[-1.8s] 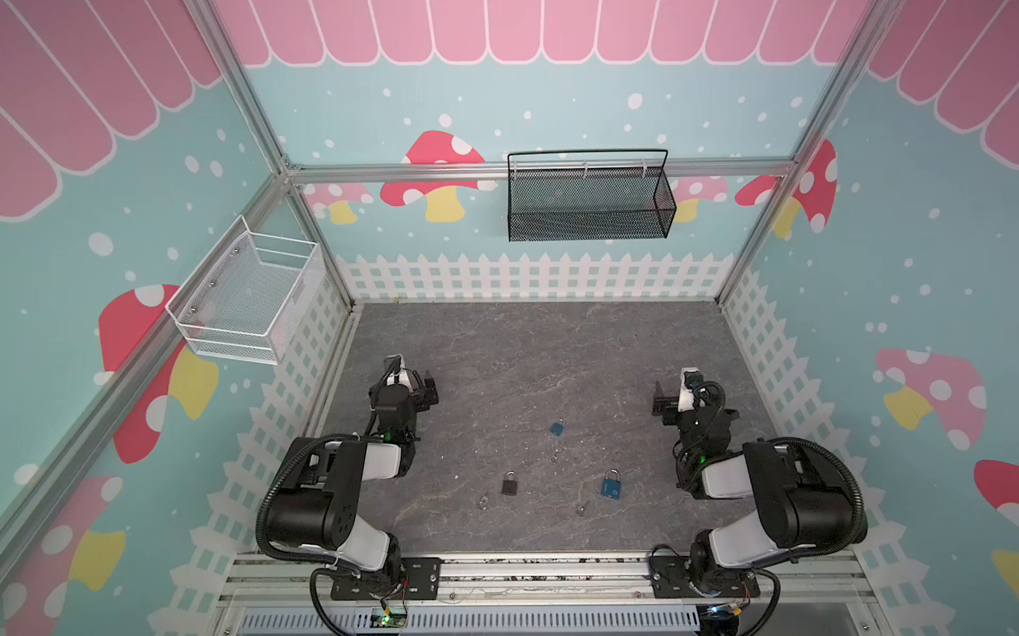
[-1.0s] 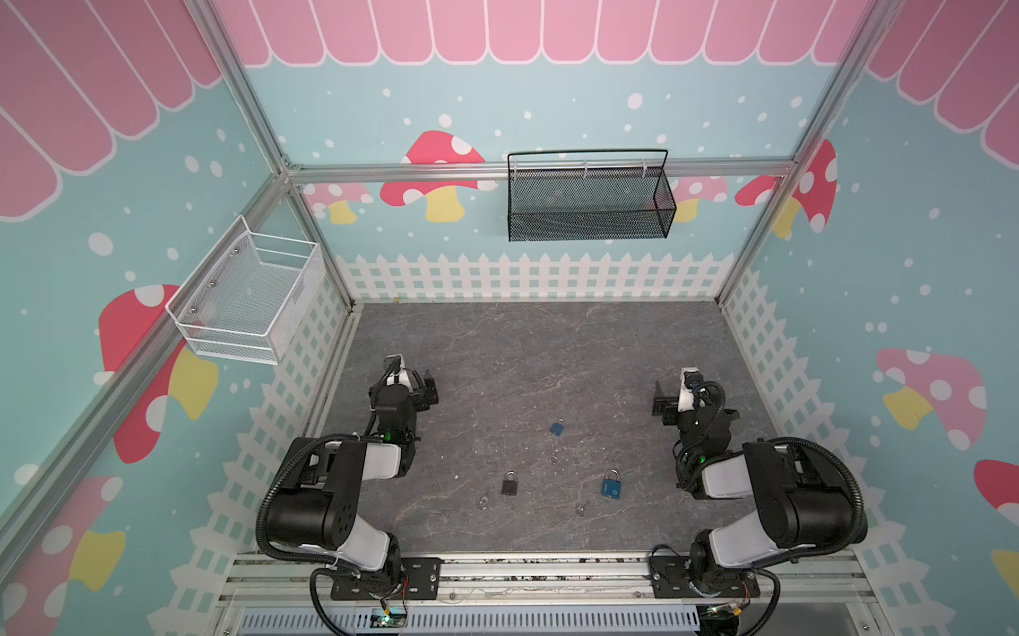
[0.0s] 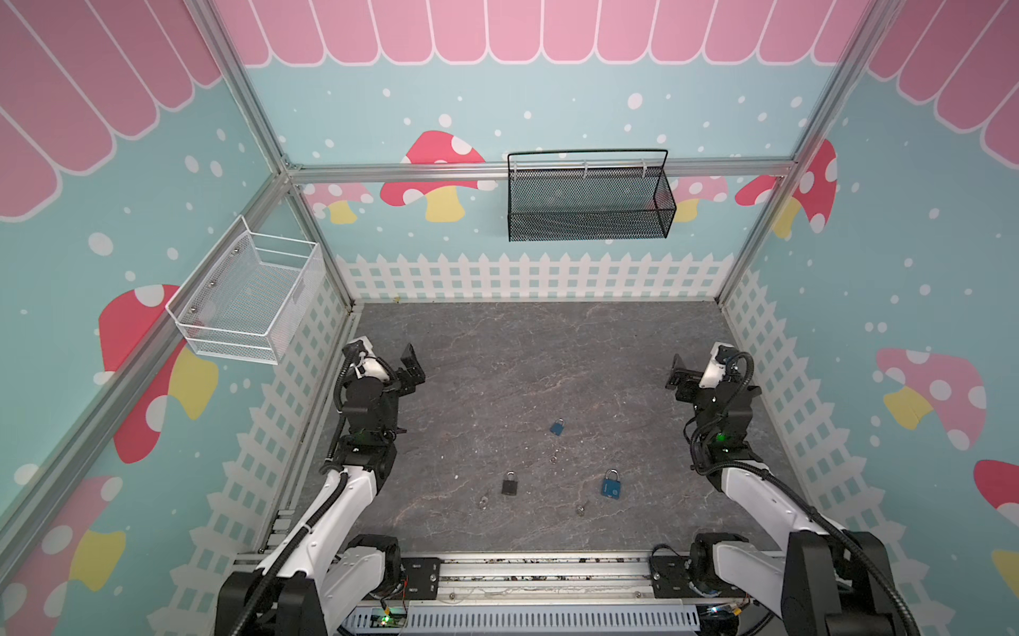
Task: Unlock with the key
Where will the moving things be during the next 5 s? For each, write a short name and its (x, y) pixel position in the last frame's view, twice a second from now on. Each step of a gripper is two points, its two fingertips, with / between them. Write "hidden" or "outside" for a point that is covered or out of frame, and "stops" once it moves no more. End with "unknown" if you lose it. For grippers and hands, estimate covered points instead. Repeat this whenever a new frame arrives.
silver key with ring: (581, 509) (581, 509) (581, 509) hidden hidden hidden hidden hidden hidden hidden (553, 397)
robot's left gripper: (369, 359)/(409, 346) (375, 379)/(404, 356) (432, 415)/(460, 398) (470, 451)/(502, 438) (477, 455)/(509, 439) (473, 461)/(505, 443) (474, 461)/(507, 443) (476, 460)/(509, 443) (476, 460)/(509, 442) (476, 435)/(505, 416) (486, 393)/(519, 400)
robot's right gripper: (677, 356)/(719, 365) (653, 381)/(685, 395) (604, 428)/(636, 433) (579, 489)/(609, 487) (574, 521)/(596, 514) (568, 507)/(583, 500) (572, 510)/(583, 505) (576, 513)/(582, 510) (572, 500)/(573, 500) (546, 447)/(547, 446) (553, 398)/(554, 398)

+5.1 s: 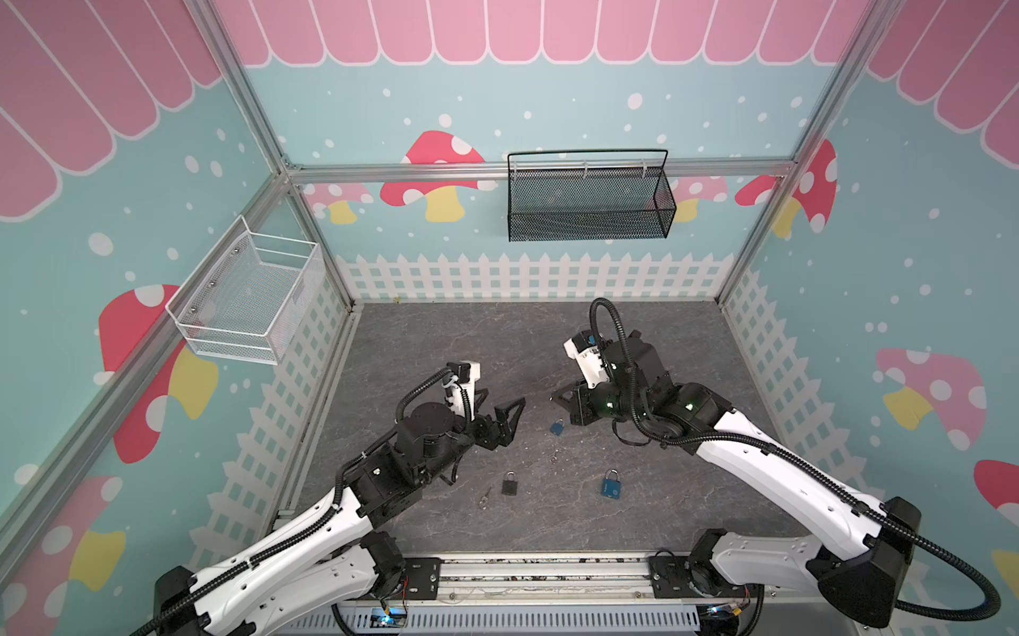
silver key with ring: (553, 397) (550, 396) (548, 394) (550, 393) (555, 388) (556, 387) (549, 394) (549, 402) (553, 402) (557, 397) (559, 374)
robot's left gripper: (491, 391)/(523, 401) (519, 389)/(542, 406) (539, 387)/(557, 404) (553, 389)/(564, 399) (557, 391)/(560, 395) (559, 391)/(559, 391) (551, 403)/(551, 403) (556, 405)/(556, 405) (559, 406)/(559, 406) (561, 406)/(561, 406) (531, 395)/(545, 411)
robot's right gripper: (553, 396)/(554, 396) (552, 388)/(553, 388) (550, 392)/(551, 392) (552, 390)/(553, 390) (555, 386)/(556, 386) (556, 382)/(557, 382) (550, 385)/(563, 375) (546, 401)/(554, 389) (550, 399)/(553, 394) (553, 396)/(554, 394) (563, 365)/(563, 365)

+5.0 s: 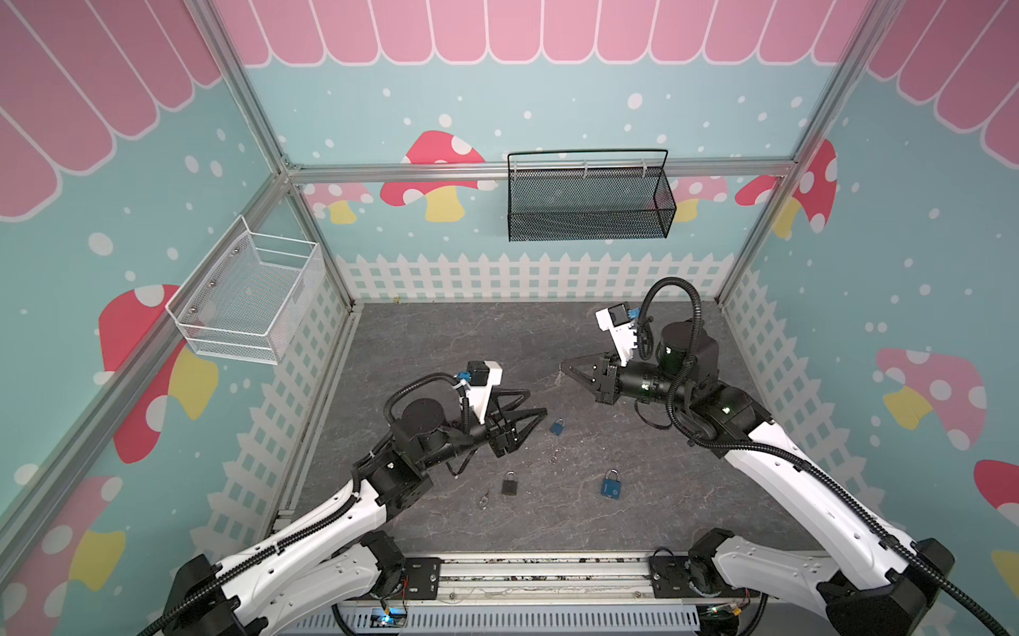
silver key with ring: (559, 374) (556, 356) (560, 351) (563, 351) (565, 350) (566, 349) (568, 349) (550, 348) (551, 367) (566, 390) (567, 390)
robot's left gripper: (531, 395)/(545, 411) (534, 368)/(545, 367) (551, 352)/(555, 350) (558, 350)/(561, 348) (558, 346)/(560, 346) (561, 345)/(563, 345) (564, 347)/(564, 347) (543, 342)/(543, 342) (548, 367)/(548, 367) (563, 383)/(563, 383) (566, 385)/(566, 385)
robot's right gripper: (563, 365)/(563, 365) (562, 348)/(563, 348) (563, 349)/(564, 349) (568, 345)/(568, 345) (570, 345)/(570, 345) (572, 343)/(572, 343) (572, 344)/(572, 344) (572, 352)/(579, 353) (573, 381)/(577, 370) (569, 397)/(568, 388) (567, 397)/(565, 391)

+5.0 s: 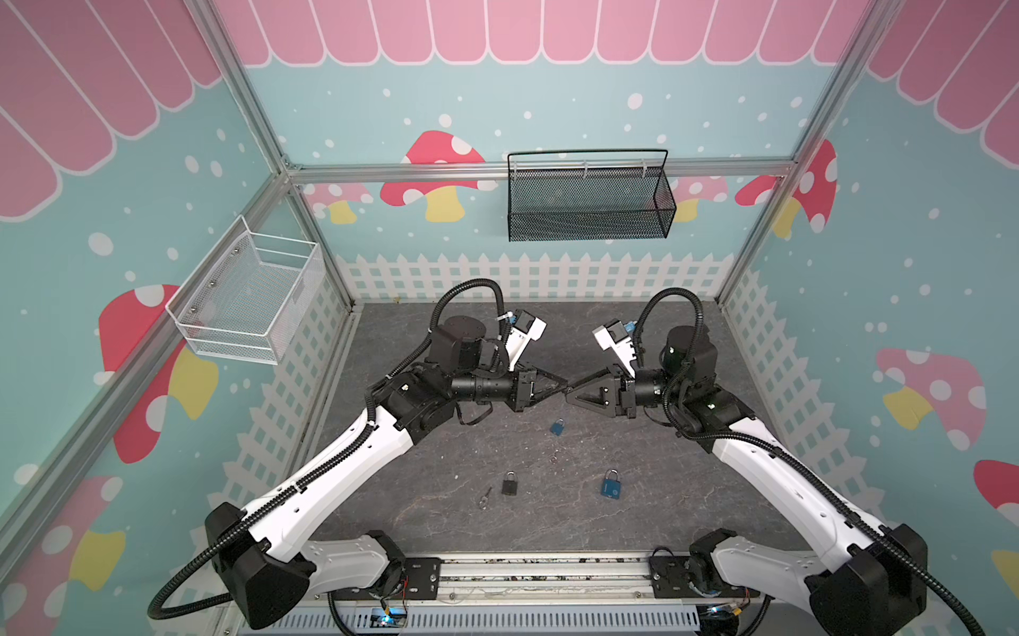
silver key with ring: (567, 390) (567, 391) (567, 393) (593, 382) (613, 397) (624, 403) (630, 405) (633, 407) (632, 408) (631, 409) (618, 414)
robot's left gripper: (566, 385)/(566, 385) (566, 385)/(566, 385) (561, 381)/(564, 384) (538, 404)/(556, 404) (588, 469)/(618, 474) (600, 486)/(632, 493) (600, 484)/(627, 490) (602, 483)/(624, 488) (602, 487)/(619, 491) (601, 485)/(614, 488) (581, 460)/(594, 458)
robot's right gripper: (567, 397)/(565, 391) (565, 396)/(564, 394) (566, 395)/(566, 395) (599, 382)/(599, 382) (619, 407)/(620, 407) (626, 411)/(627, 412) stops

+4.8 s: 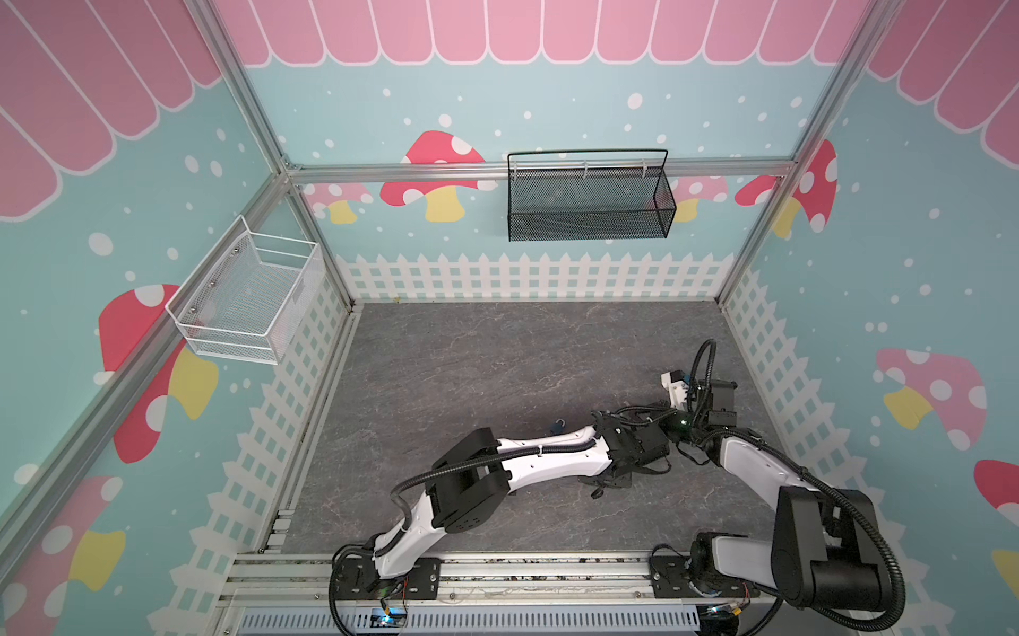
silver key with ring: (631, 409) (600, 422) (574, 434) (558, 442) (555, 439) (553, 437) (552, 437) (551, 437) hidden hidden hidden
robot's left gripper: (594, 473)/(607, 474) (550, 445)/(561, 438) (535, 432)/(542, 421) (539, 429)/(544, 417) (537, 430)/(543, 419) (535, 429)/(541, 418) (537, 428)/(542, 417) (533, 431)/(538, 419) (530, 427)/(535, 416) (533, 425)/(538, 414) (535, 421)/(540, 409)
robot's right gripper: (630, 413)/(631, 414) (615, 418)/(616, 418) (574, 434)/(575, 434) (558, 448)/(559, 448) (554, 439)/(555, 439) (557, 441)/(558, 441) (555, 442)/(556, 442) (552, 441)/(553, 441) (549, 436)/(550, 436) stops

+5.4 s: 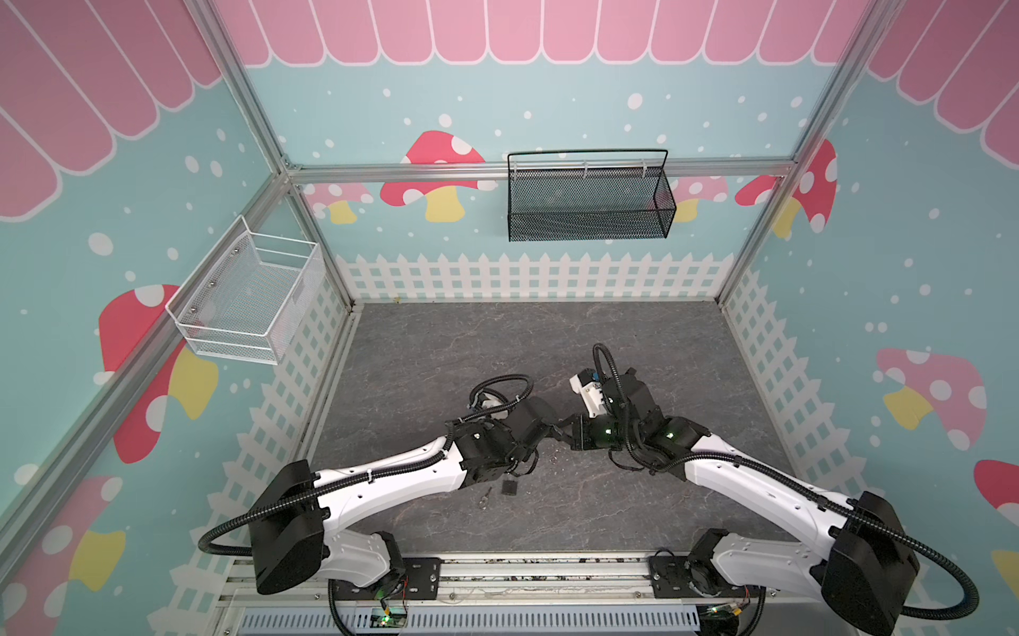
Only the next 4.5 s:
large blue padlock: hidden hidden hidden hidden (536, 407) (533, 406) (521, 399) (498, 386) (526, 391) (535, 390)
robot's left gripper: (537, 421)/(543, 410) (538, 420)/(543, 408) (544, 418)/(548, 406) (542, 412)/(546, 401) (538, 413)/(542, 402) (538, 412)/(541, 401) (518, 403)/(525, 393) (492, 392)/(505, 391) (524, 395)/(535, 401) (532, 391)/(544, 398)
robot's right gripper: (553, 430)/(553, 430) (553, 427)/(554, 427) (553, 420)/(554, 420) (549, 416)/(550, 416) (545, 418)/(545, 418) (545, 416)/(545, 417) (549, 400)/(556, 402) (557, 383)/(574, 375) (549, 380)/(570, 369) (543, 375)/(564, 362)

